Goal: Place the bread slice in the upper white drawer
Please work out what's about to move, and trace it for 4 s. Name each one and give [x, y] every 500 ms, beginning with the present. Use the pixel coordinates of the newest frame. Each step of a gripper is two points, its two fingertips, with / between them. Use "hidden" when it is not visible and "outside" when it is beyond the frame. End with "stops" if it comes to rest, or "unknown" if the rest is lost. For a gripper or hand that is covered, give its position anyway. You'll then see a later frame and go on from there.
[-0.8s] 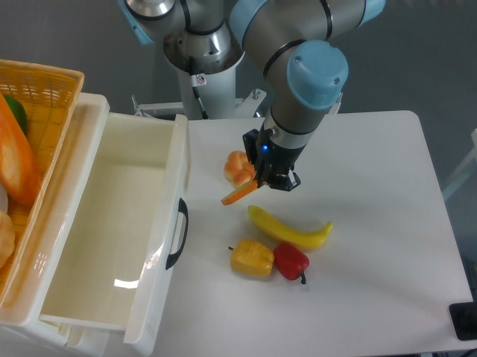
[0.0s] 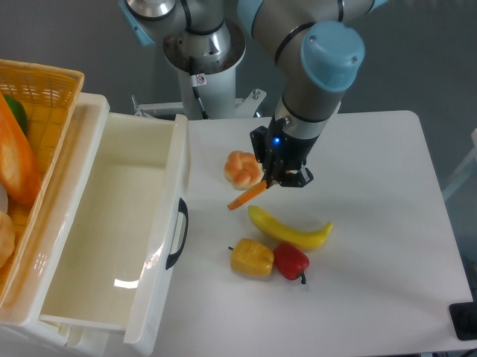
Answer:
orange-crusted bread slice: [247, 196] [246, 198] [228, 188] [207, 175] [185, 161] [148, 160] [124, 184] [113, 224] [106, 251]
gripper: [270, 180]/[270, 180] [270, 183]/[270, 183] [261, 172]/[261, 172] [251, 155]/[251, 155] [213, 131]/[213, 131] [165, 132]/[164, 131] [151, 147]/[137, 140] [162, 159]/[124, 138] [193, 168]/[149, 147]

